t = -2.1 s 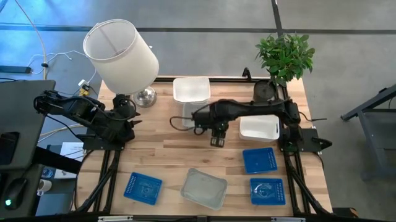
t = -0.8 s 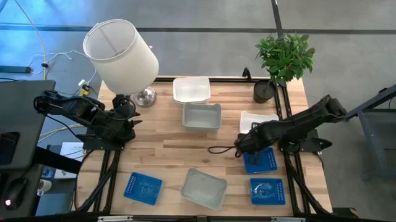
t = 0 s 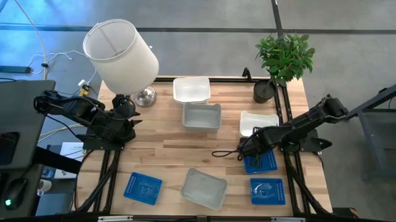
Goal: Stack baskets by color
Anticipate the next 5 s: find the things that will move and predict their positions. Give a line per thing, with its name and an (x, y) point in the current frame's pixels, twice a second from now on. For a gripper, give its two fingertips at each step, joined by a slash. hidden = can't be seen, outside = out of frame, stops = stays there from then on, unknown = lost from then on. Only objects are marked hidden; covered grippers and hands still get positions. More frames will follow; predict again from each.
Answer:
blue perforated basket: (259, 160) (259, 160) (256, 162) (256, 158) (263, 169) (270, 179) (271, 186) (270, 188) (269, 189) stops
robot's right gripper: (253, 152)/(253, 148) (255, 153)/(256, 148) (256, 151)/(256, 151) (257, 147)/(257, 147) (260, 149)/(260, 149) (270, 165)/(270, 165) (271, 176)/(271, 176) (269, 177)/(269, 177) (269, 178)/(269, 178) (266, 178)/(266, 177) (267, 179)/(268, 173)

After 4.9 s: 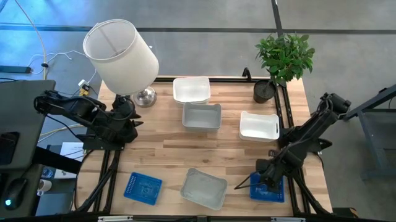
gray plastic basket: (204, 189) (204, 189) (204, 189) (204, 189) (204, 189) (204, 189) (204, 189) (204, 189) (204, 189) (202, 188) (201, 174)
robot's left gripper: (141, 117)/(143, 122) (156, 123)/(157, 128) (174, 139)/(173, 145) (184, 156)/(182, 163) (188, 170)/(186, 176) (189, 187)/(186, 193) (191, 193)/(189, 199) (191, 195)/(189, 200) (190, 195)/(188, 201) (189, 197)/(189, 199) (190, 191)/(190, 191)
robot's right gripper: (269, 179)/(269, 174) (252, 167)/(253, 162) (242, 151)/(245, 147) (240, 142)/(242, 138) (239, 142)/(242, 137) (239, 142)/(242, 138) (238, 142)/(241, 138) stops

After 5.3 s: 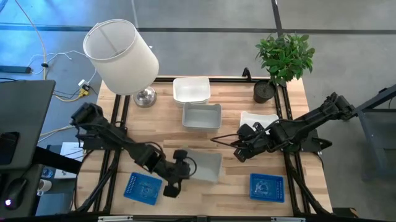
gray plastic basket: (200, 165) (201, 134) (200, 111) (200, 104) (203, 110) (204, 114) stops
robot's left gripper: (189, 178)/(189, 178) (190, 148)/(190, 148) (192, 121)/(192, 121) (193, 117)/(193, 117) (195, 122)/(195, 122) (195, 123)/(195, 123) (196, 121)/(195, 125) (194, 119)/(193, 125) (187, 123)/(186, 129) (172, 132)/(171, 138) (165, 137)/(163, 143)
robot's right gripper: (236, 143)/(239, 139) (235, 141)/(238, 137) (234, 137)/(238, 133) (236, 137)/(239, 133) (236, 137)/(239, 133) (236, 138)/(240, 134) (236, 138)/(240, 134) (236, 138)/(239, 134) (237, 140)/(240, 135) (241, 141)/(244, 136) (250, 141)/(251, 136)

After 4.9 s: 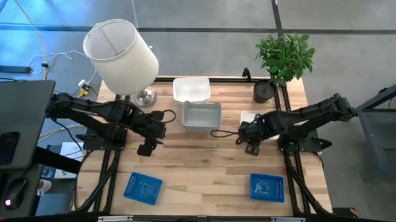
white plastic basket: (259, 127) (259, 127) (259, 127) (261, 129) (262, 130) (255, 131) (239, 109) (223, 77) (211, 55) (205, 48) (203, 47)
robot's left gripper: (165, 137)/(163, 143) (161, 142)/(159, 148) (158, 146)/(157, 152) (158, 147)/(156, 153) (158, 147)/(156, 153) (155, 143)/(153, 149) (151, 134)/(150, 141) (148, 119)/(149, 125) (141, 116)/(143, 121) stops
robot's right gripper: (249, 140)/(251, 135) (250, 142)/(251, 137) (251, 140)/(252, 135) (252, 141)/(252, 139) (253, 142)/(253, 142) (244, 141)/(244, 141) (231, 122)/(231, 122) (215, 91)/(215, 91) (202, 71)/(202, 71) (202, 60)/(202, 60) (199, 61)/(199, 61)

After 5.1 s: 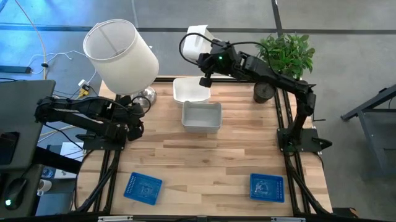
white plastic basket: (203, 46) (197, 57) (196, 72) (197, 79) (198, 83) (204, 84) (207, 85) stops
white basket stack: (192, 91) (192, 91) (192, 91) (193, 91) (197, 91) (203, 91) (206, 91) stops
robot's right gripper: (197, 61)/(197, 61) (193, 72)/(193, 72) (192, 86)/(192, 86) (191, 95)/(191, 95) (195, 94)/(195, 94) (200, 97)/(200, 97) (204, 99)/(204, 99) (203, 99)/(203, 98) (207, 99)/(207, 93) (198, 102)/(198, 96) (195, 102)/(195, 97)

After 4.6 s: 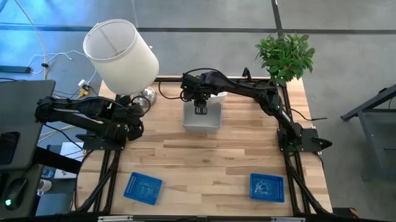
robot's left gripper: (140, 116)/(142, 122) (140, 116)/(142, 122) (140, 116)/(142, 122) (140, 117)/(142, 123) (140, 126)/(141, 131) (137, 137)/(137, 143) (136, 151)/(135, 157) (135, 167)/(133, 174) (137, 173)/(135, 179) (140, 171)/(139, 177) (140, 171)/(139, 177)
robot's right gripper: (197, 103)/(197, 97) (194, 101)/(194, 96) (190, 94)/(191, 89) (191, 94)/(192, 88) (198, 106)/(199, 100) (200, 117)/(201, 111) (198, 132)/(199, 126) (192, 145)/(194, 138) (187, 155)/(189, 148) (188, 161)/(190, 154) (189, 166)/(191, 159)

